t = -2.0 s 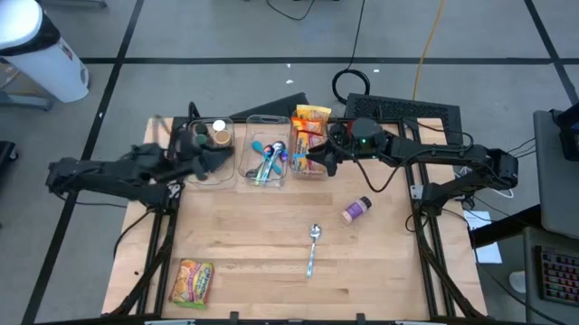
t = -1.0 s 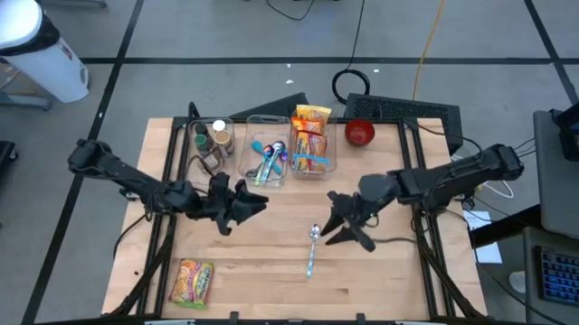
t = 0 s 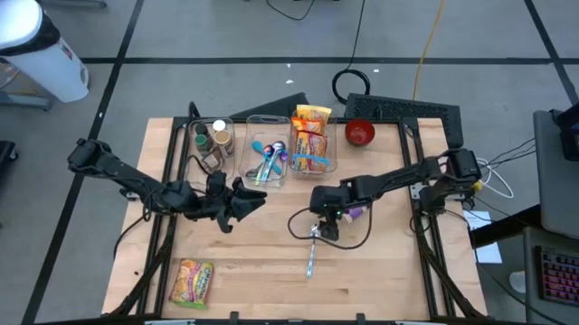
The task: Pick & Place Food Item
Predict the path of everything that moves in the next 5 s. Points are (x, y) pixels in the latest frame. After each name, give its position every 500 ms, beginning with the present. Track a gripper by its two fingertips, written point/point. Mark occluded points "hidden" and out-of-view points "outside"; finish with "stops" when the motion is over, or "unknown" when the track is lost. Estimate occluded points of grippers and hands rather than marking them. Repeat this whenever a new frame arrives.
metal spoon with light blue handle: (312, 250) (312, 250) (312, 250) (313, 249) (310, 244) (296, 220) (292, 189) (292, 188) (290, 183) (288, 180) (278, 170)
robot's left gripper: (267, 195)/(265, 202) (268, 194)/(267, 200) (268, 192)/(267, 199) (267, 189)/(267, 195) (267, 189)/(267, 195) (274, 187)/(275, 196) (294, 181)/(299, 190) (298, 180)/(304, 188) (295, 177)/(300, 183) (295, 180)/(296, 181) (295, 175)/(296, 176)
robot's right gripper: (317, 229)/(318, 218) (316, 231)/(318, 221) (316, 231)/(319, 222) (317, 228)/(319, 222) (316, 223)/(316, 223) (305, 198)/(305, 198) (312, 167)/(312, 167) (313, 164)/(313, 164) (313, 160)/(313, 160) (313, 160)/(313, 160) (314, 150)/(315, 147)

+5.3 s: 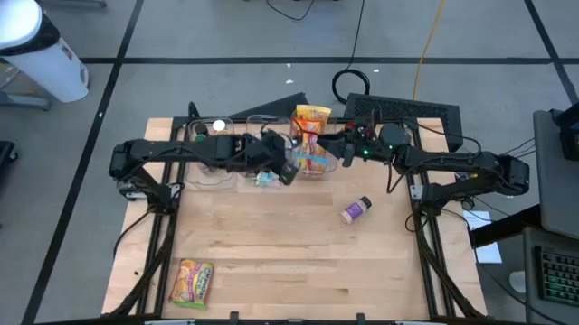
robot's left gripper: (287, 159)/(288, 160) (265, 139)/(266, 139) (271, 148)/(272, 148) (278, 153)/(279, 153) (275, 153)/(276, 153) (274, 152)/(276, 152) (275, 153)/(277, 153) (275, 156)/(278, 156) stops
robot's right gripper: (317, 140)/(317, 137) (320, 135)/(320, 131) (319, 145)/(320, 139) (320, 155)/(322, 150) stops

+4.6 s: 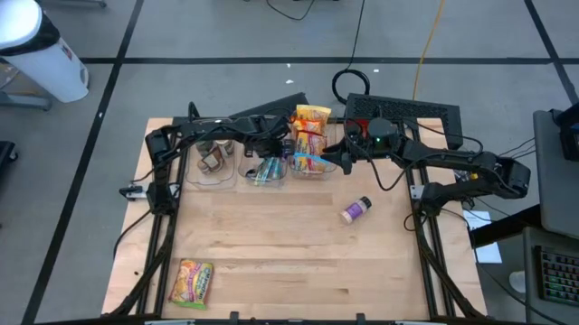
robot's left gripper: (274, 155)/(279, 155) (273, 156)/(282, 155) (270, 128)/(277, 127) (281, 120)/(282, 124) (303, 109)/(302, 114) (275, 155)/(275, 163) (226, 215)/(227, 224) (205, 251)/(207, 260) (195, 288)/(201, 296) (195, 307)/(204, 312) (196, 306)/(205, 310)
robot's right gripper: (320, 155)/(322, 150) (320, 155)/(322, 151) (320, 156)/(322, 151) (322, 159)/(324, 155) (322, 159)/(324, 154) (319, 178)/(320, 174) (311, 182)/(311, 177) (312, 192)/(311, 186) (307, 208)/(306, 202) (312, 245)/(310, 238) (314, 251)/(312, 243)

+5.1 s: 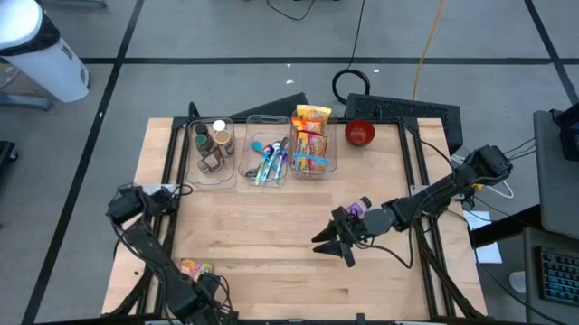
green and pink ramen packet: (192, 283) (191, 278) (189, 269) (187, 260) (188, 258) (189, 258) hidden (232, 232) (253, 224) (280, 209) (292, 186)
robot's left gripper: (196, 305)/(206, 309) (191, 300)/(201, 302) (191, 286)/(201, 287) (193, 272)/(199, 273) (199, 270)/(199, 270) (196, 267)/(197, 267) (200, 252)/(200, 252) (221, 236)/(221, 236) (251, 224)/(251, 224) (283, 208)/(283, 208) (296, 183)/(296, 183)
robot's right gripper: (313, 250)/(312, 242) (313, 250)/(312, 242) (313, 250)/(312, 242) (313, 250)/(312, 242) (314, 250)/(313, 243) (314, 250)/(313, 242) (314, 250)/(313, 242) (314, 250)/(313, 242) (312, 247)/(309, 237) (310, 246)/(306, 232) (309, 246)/(305, 226)

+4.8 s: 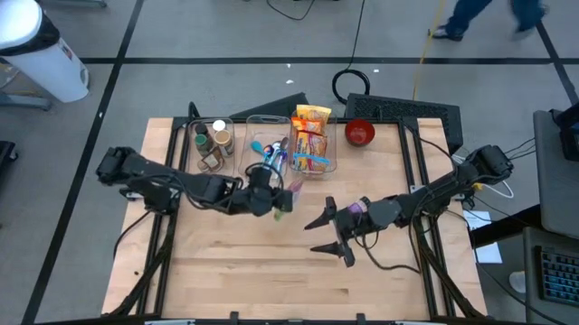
green and pink ramen packet: (288, 197) (299, 169) (302, 154) (304, 139) (307, 131) (309, 132) (311, 134) (313, 135) (315, 136) (314, 139) (310, 150)
robot's left gripper: (292, 195)/(292, 195) (301, 161)/(301, 161) (306, 129)/(306, 129) (303, 116)/(303, 116) (312, 119)/(312, 119) (312, 118)/(312, 118) (318, 120)/(318, 120) (318, 121)/(318, 121) (319, 122)/(319, 122) (319, 124)/(319, 124) (321, 127)/(322, 128)
robot's right gripper: (310, 249)/(305, 229) (304, 225)/(306, 207) (306, 199)/(312, 183) (306, 157)/(319, 146) (309, 146)/(323, 139) (310, 144)/(325, 138) (305, 149)/(319, 141) (306, 149)/(318, 142) (309, 148)/(312, 146) (307, 150)/(307, 150) (307, 151)/(307, 151)

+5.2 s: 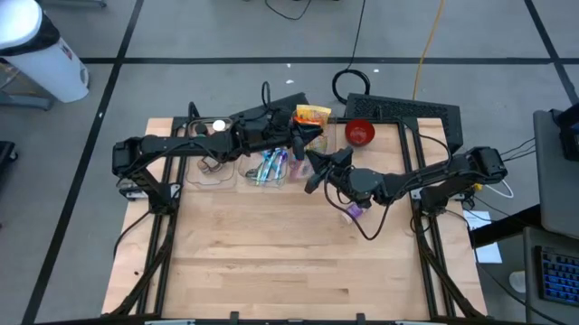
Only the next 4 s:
green and pink ramen packet: (308, 155) (308, 160) (310, 179) (312, 189) (314, 200) (315, 207) (315, 211) (318, 212) (319, 202)
robot's left gripper: (320, 126)/(323, 130) (318, 123)/(322, 130) (316, 133)/(314, 140) (319, 141)/(315, 150) (319, 155)/(314, 165) (319, 171)/(313, 182) (321, 187)/(315, 197) (318, 190)/(317, 191) (318, 182)/(318, 182)
robot's right gripper: (307, 151)/(307, 151) (305, 154)/(305, 154) (307, 173)/(307, 173) (310, 193)/(310, 193) (314, 196)/(314, 196) (317, 198)/(317, 198) (318, 199)/(318, 199) (319, 200)/(319, 200) (318, 196)/(317, 195)

